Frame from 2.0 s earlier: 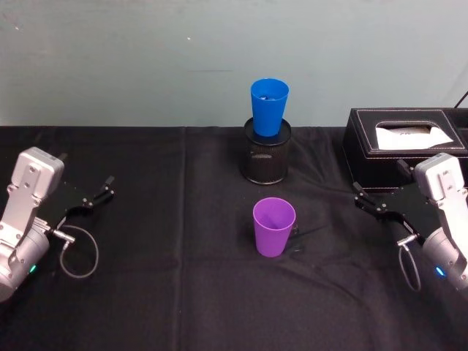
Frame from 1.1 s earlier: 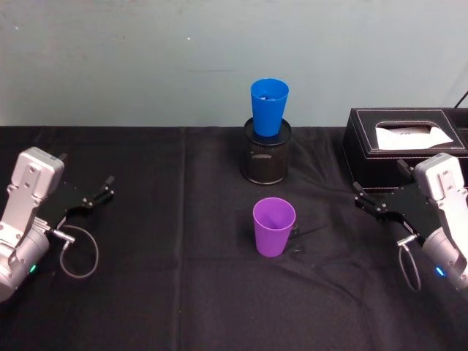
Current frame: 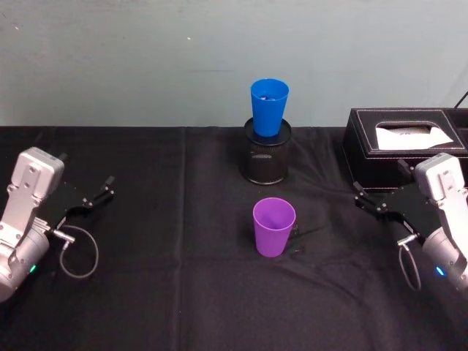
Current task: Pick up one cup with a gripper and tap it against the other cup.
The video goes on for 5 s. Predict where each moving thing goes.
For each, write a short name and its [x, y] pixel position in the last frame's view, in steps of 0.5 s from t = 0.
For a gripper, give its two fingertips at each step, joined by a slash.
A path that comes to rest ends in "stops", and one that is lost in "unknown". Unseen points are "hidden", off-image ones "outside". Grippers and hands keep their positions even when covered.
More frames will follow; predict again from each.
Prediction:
purple plastic cup: [273, 226] [273, 226] [273, 226] [273, 226] [273, 226] [273, 226] [273, 226] [275, 208] [276, 191] [277, 177] [276, 173]
robot's right gripper: [356, 186]/[399, 164] [358, 186]/[403, 164] [308, 248]/[344, 216] [274, 251]/[306, 218] [263, 237]/[294, 206] [252, 233]/[283, 202] [250, 231]/[280, 201] [253, 228]/[276, 205] [255, 199]/[278, 175] [255, 175]/[279, 151] [255, 173]/[278, 149]

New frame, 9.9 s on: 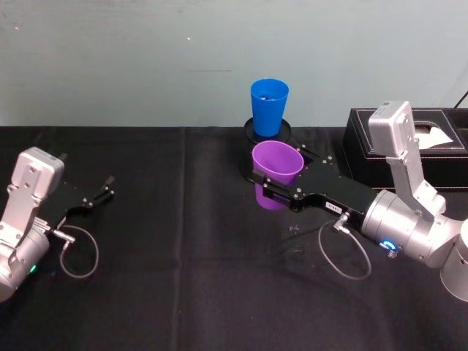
purple plastic cup: [276, 174] [276, 174] [276, 174] [276, 174] [276, 174] [278, 167] [277, 152] [273, 139] [271, 132] [270, 127] [272, 120]
robot's right gripper: [255, 173]/[279, 150] [255, 173]/[279, 150] [255, 173]/[279, 150] [255, 173]/[279, 150] [255, 173]/[279, 150] [257, 169]/[280, 148] [257, 148]/[279, 129] [254, 136]/[276, 118] [252, 128]/[274, 111] [251, 124]/[273, 107] [254, 117]/[276, 101]

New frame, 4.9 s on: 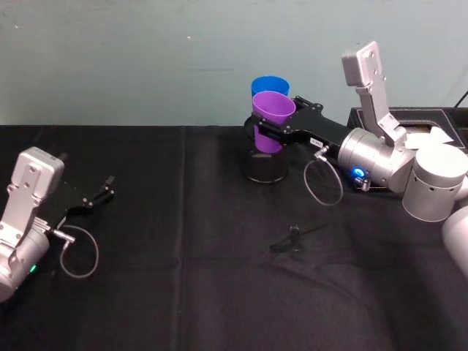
purple plastic cup: [272, 121] [271, 116] [271, 103] stops
robot's right gripper: [254, 117]/[276, 101] [253, 112]/[276, 96] [253, 99]/[275, 83] stops

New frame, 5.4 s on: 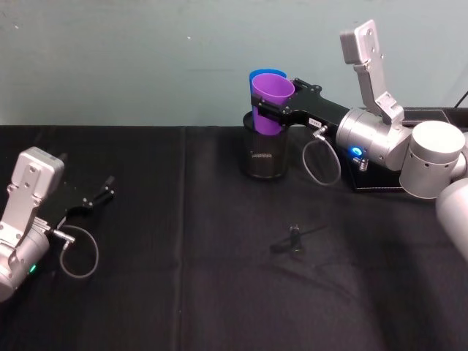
purple plastic cup: [271, 103] [271, 103] [271, 103] [271, 103] [272, 106] [270, 120] [269, 136] [274, 175] [275, 195] [274, 208] [272, 221]
robot's right gripper: [253, 99]/[276, 83] [253, 99]/[276, 83] [253, 99]/[276, 83] [253, 99]/[276, 83] [253, 99]/[276, 83] [251, 118]/[274, 101] [250, 132]/[273, 112] [253, 175]/[276, 152] [254, 208]/[277, 186] [252, 220]/[275, 198] [253, 224]/[276, 203]

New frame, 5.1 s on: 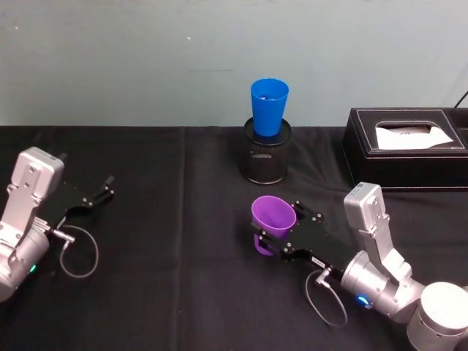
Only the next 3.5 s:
robot's right gripper: [253, 225]/[276, 204] [252, 226]/[278, 202] [251, 217]/[284, 187] [287, 182]/[328, 159] [314, 195]/[358, 180] stops

